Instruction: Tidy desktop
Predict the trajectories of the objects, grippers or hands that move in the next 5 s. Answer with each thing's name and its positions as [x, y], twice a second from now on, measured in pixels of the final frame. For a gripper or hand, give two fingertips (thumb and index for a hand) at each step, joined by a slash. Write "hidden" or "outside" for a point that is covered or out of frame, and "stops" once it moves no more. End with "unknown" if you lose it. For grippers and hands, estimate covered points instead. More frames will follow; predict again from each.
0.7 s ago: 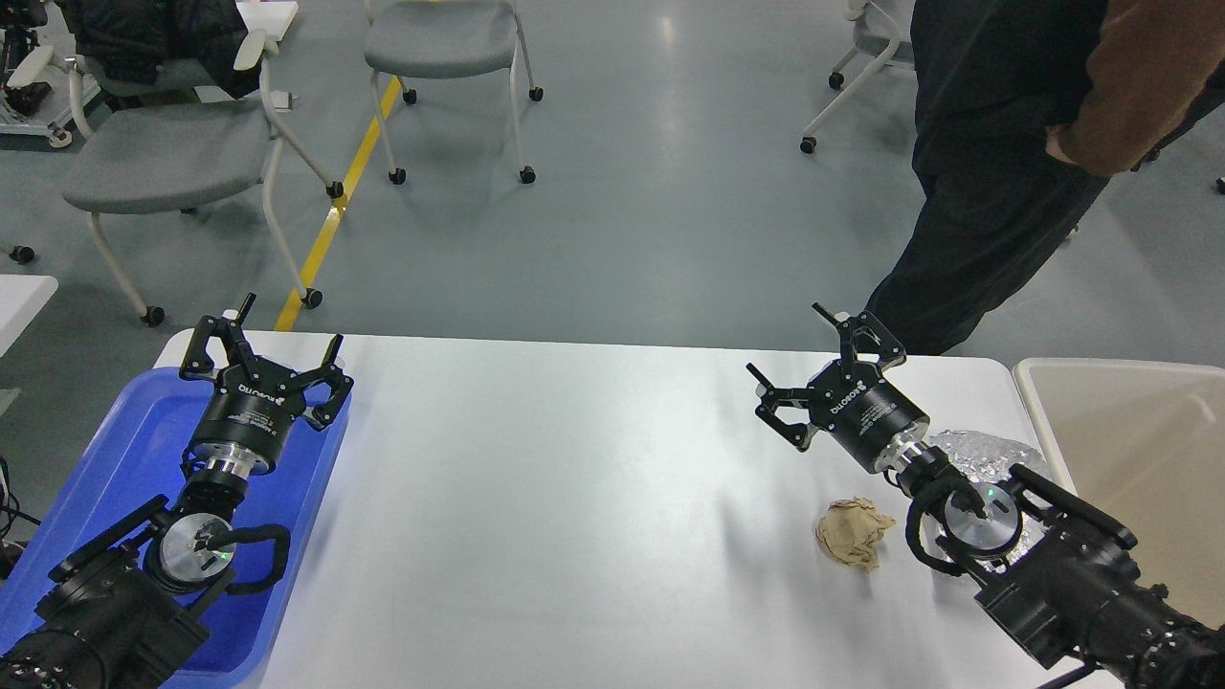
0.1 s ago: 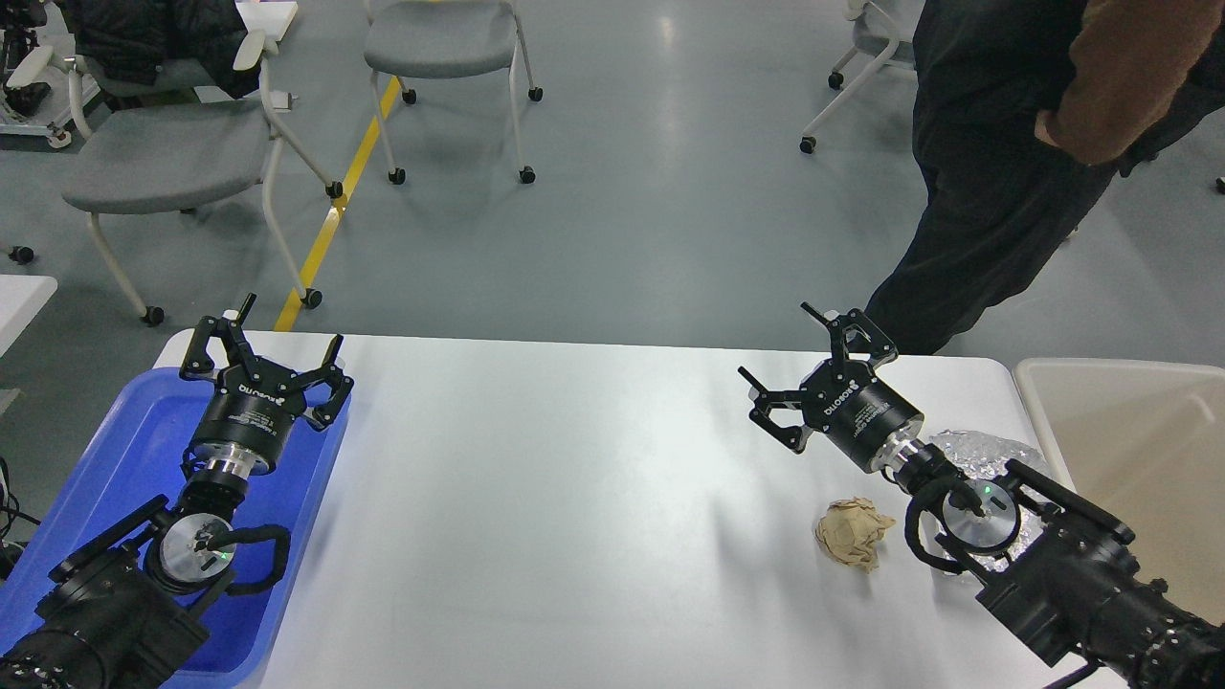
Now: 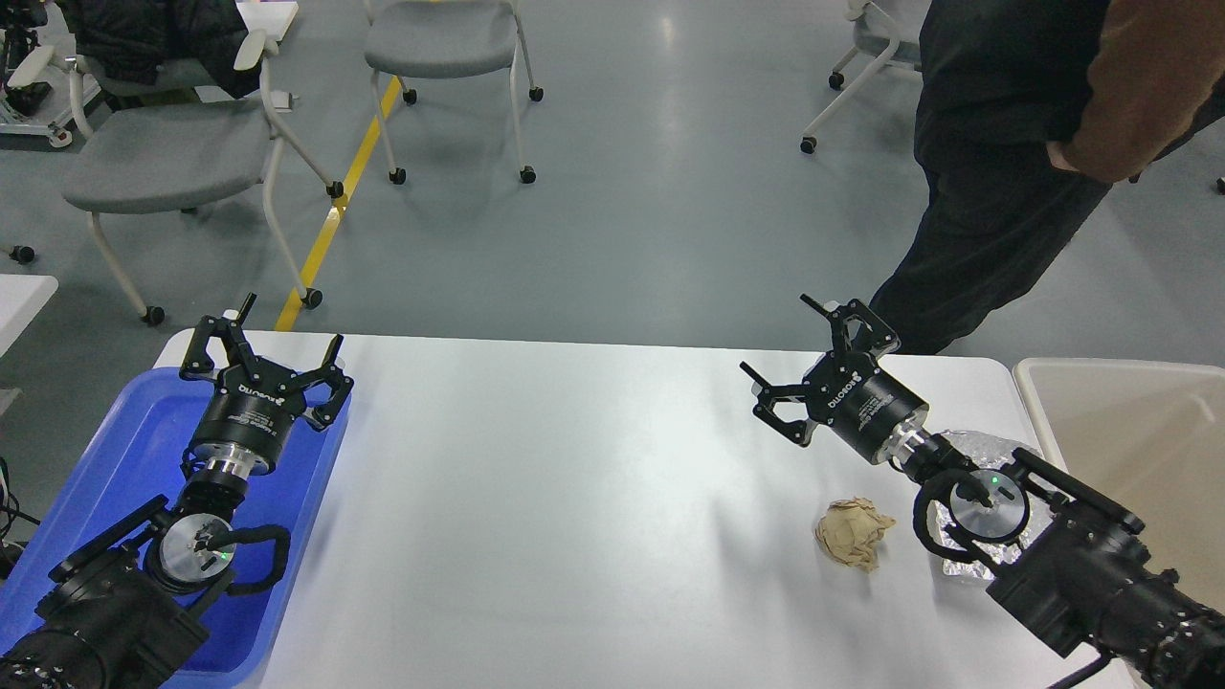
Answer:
crinkled silver foil bag: [995, 511] [995, 511] [995, 511] [995, 511] [995, 511] [995, 511] [995, 511] [988, 509] [969, 503] [960, 487] [1012, 432]
person's hand: [1049, 153]/[1059, 167] [1052, 199]/[1065, 214] [1056, 245]/[1071, 262] [1148, 178]/[1167, 192] outside outside outside [959, 130]/[961, 149] outside [1154, 222]/[1161, 242] [1173, 166]/[1182, 188]
robot's right gripper: [808, 295]/[751, 353] [859, 198]/[813, 277] [890, 248]/[901, 319] [960, 387]/[1017, 417] [980, 438]/[1046, 453] [986, 461]/[1053, 476] [993, 477]/[1059, 494] [1005, 490]/[1035, 500] [1000, 501]/[1000, 501] [991, 487]/[991, 487] [1041, 442]/[1041, 442]

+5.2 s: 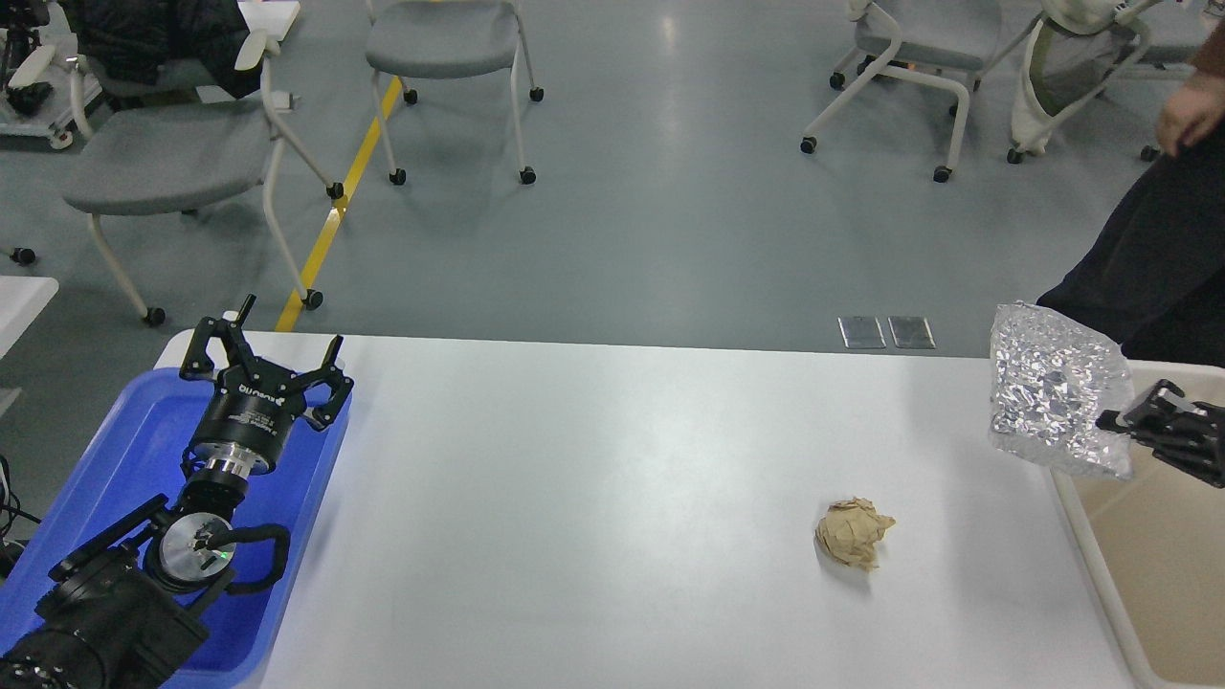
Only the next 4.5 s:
crinkled silver foil bag: [1059, 389] [1121, 347] [1183, 323] [1205, 400] [1182, 467] [1115, 543] hidden hidden hidden hidden
person's hand: [1158, 126]/[1168, 151] [1135, 100]/[1143, 123] [1100, 116]/[1111, 139] [1120, 56]/[1132, 80] [1153, 43]/[1164, 63] outside outside outside outside outside
robot's right gripper: [1089, 404]/[1089, 404] [1166, 354]/[1166, 354] outside outside outside outside outside [1134, 333]/[1111, 404] [952, 200]/[894, 265] [832, 229]/[766, 282]

